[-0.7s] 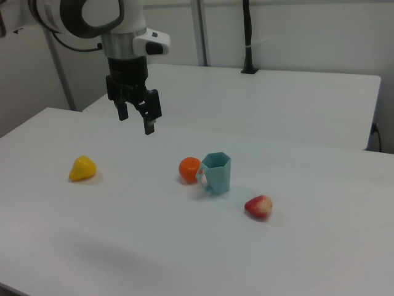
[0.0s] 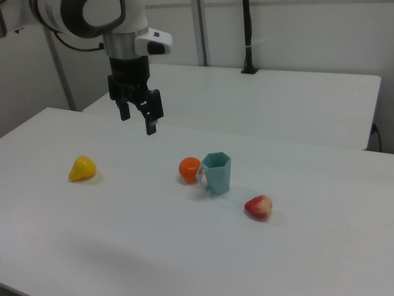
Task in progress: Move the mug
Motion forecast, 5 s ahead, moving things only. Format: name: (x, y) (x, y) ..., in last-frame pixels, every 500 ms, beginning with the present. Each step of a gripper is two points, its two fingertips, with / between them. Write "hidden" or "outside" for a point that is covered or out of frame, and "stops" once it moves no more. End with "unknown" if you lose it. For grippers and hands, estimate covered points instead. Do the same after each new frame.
gripper: (152, 133)/(129, 121) (152, 133)/(129, 121) (153, 133)/(130, 120) (172, 119)/(151, 105) (184, 138)/(167, 122) (202, 162)/(186, 147) (210, 175)/(194, 160) (212, 182)/(196, 168) (212, 187)/(196, 173) (209, 186)/(199, 177) (207, 185)/(202, 180)

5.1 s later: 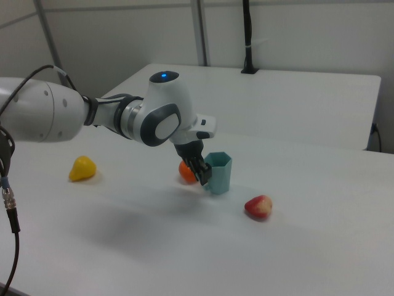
teal mug: (216, 173) (215, 167) (214, 160) (192, 164) (169, 168) (147, 171) (146, 182) (145, 190) (145, 194) (145, 198) (145, 198)
gripper: (207, 185)/(202, 181) (207, 183)/(202, 179) (204, 172)/(200, 168) (184, 157)/(179, 153) (146, 161)/(141, 157) (137, 183)/(131, 180) (135, 192)/(129, 188) (138, 202)/(132, 199) (138, 208)/(132, 205) (139, 212)/(130, 208) (145, 208)/(124, 199)

